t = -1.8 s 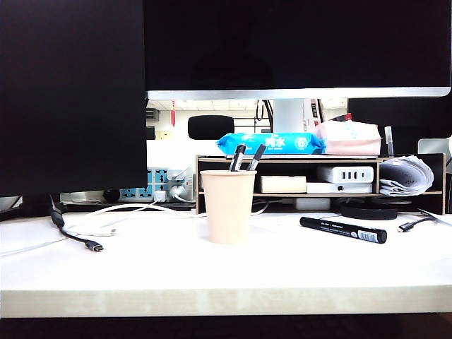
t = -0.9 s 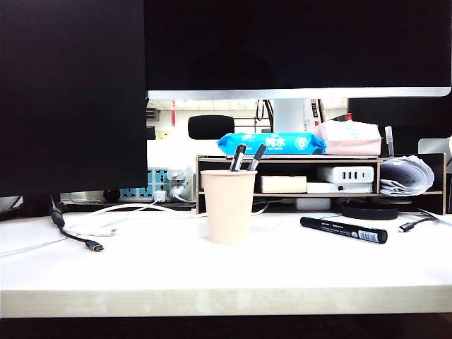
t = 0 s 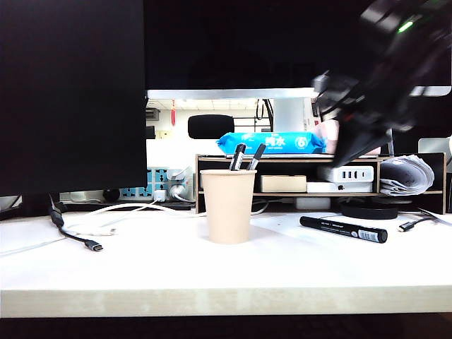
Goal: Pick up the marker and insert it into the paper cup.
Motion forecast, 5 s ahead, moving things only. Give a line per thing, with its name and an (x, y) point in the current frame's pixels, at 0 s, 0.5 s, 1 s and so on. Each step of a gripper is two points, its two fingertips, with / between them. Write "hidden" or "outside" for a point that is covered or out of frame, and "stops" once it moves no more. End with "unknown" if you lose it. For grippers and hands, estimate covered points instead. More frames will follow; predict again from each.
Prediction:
black marker: (343, 230) (343, 230) (343, 230) (343, 230) (343, 230) (343, 230) (345, 230) (347, 229) (340, 195) (337, 123) (322, 75)
robot's left gripper: outside outside (23, 171)/(23, 171) (33, 159)/(33, 159) (32, 164)/(32, 164) stops
robot's right gripper: (331, 166)/(332, 167) (324, 192)/(325, 192) (310, 200)/(310, 200) (300, 196)/(306, 196) (298, 211)/(312, 212) (298, 216)/(312, 217) (301, 226)/(314, 225) (306, 226)/(310, 226) (302, 208)/(306, 209) (280, 104)/(284, 106) (300, 65)/(304, 69)

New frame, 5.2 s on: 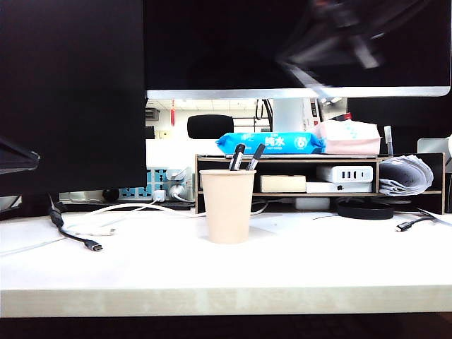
black marker: (308, 82) (244, 122) (235, 133) (230, 145) (226, 173) (216, 183) stops
robot's right gripper: (277, 62)/(281, 66) (222, 88)/(227, 93) (211, 96)/(216, 99) (211, 106)/(216, 109) (204, 134)/(209, 136) (191, 142)/(196, 144) (191, 143)/(199, 146) (194, 103)/(203, 108) (242, 23)/(243, 24) (347, 9)/(347, 9) (389, 96)/(390, 96)

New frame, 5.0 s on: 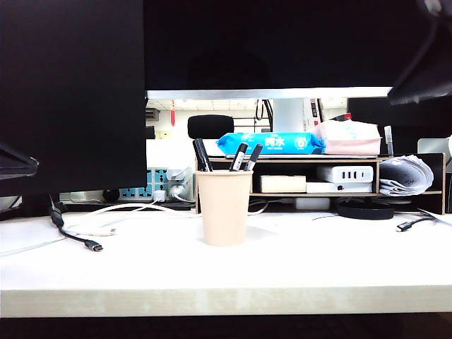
robot's left gripper: (31, 170)/(31, 170) (31, 170)/(31, 170) (31, 170)/(31, 170) (31, 170)/(31, 170) (31, 170)/(31, 170) (31, 170)/(31, 170) (27, 152)/(27, 152) outside outside outside outside
robot's right gripper: (389, 92)/(389, 92) (392, 107)/(392, 107) outside outside outside stops

